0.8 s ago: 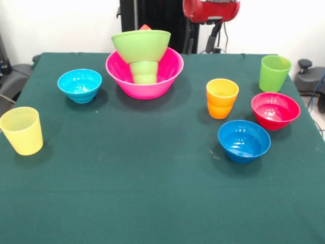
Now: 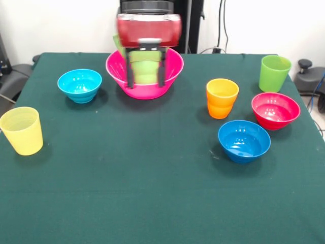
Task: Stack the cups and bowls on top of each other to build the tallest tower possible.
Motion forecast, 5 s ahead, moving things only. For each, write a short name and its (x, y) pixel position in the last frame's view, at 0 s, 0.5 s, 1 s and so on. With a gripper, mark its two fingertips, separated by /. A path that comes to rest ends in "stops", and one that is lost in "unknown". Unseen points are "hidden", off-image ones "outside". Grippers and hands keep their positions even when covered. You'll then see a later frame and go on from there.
red robot gripper with black fingers: (130, 88)/(161, 86) (115, 91)/(147, 87) (163, 86)/(194, 79) (188, 80)/(218, 72) (205, 84)/(232, 76) (225, 94)/(248, 86) (207, 101)/(232, 94) (187, 112)/(211, 106) (177, 116)/(201, 111) (163, 117)/(188, 112) (136, 109)/(162, 104)

